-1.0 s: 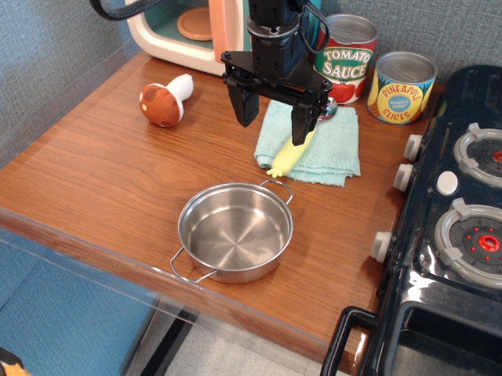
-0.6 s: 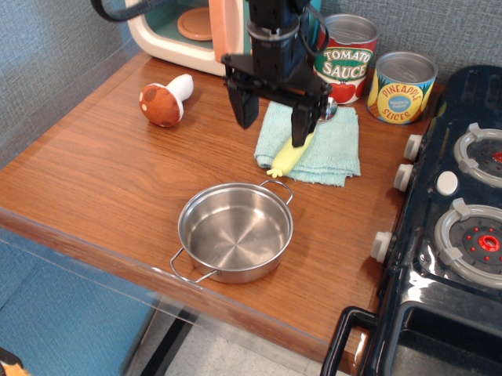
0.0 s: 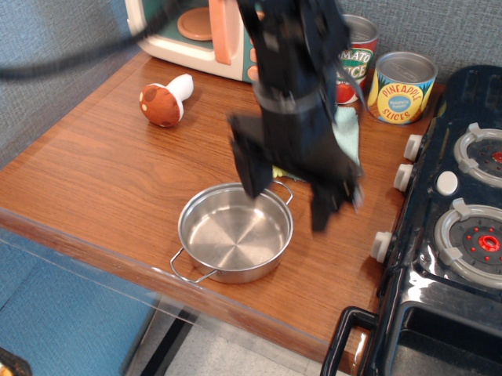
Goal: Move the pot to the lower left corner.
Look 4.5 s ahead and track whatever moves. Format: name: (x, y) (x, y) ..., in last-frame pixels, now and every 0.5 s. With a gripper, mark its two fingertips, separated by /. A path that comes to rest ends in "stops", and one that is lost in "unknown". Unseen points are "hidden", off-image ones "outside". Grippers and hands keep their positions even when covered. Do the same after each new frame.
steel pot with two handles: (235, 233) (236, 235) (239, 240) (167, 196) (94, 152) (64, 143) (56, 147) (73, 150) stops
black robot gripper: (253, 197)/(318, 230) (250, 263)/(307, 298) (263, 277)/(288, 293) (199, 215)/(218, 226) (136, 154)/(147, 160) (103, 145)/(115, 149) (93, 149)/(104, 152) (112, 122)/(142, 127) (114, 113)/(163, 124) (114, 113)/(163, 124)

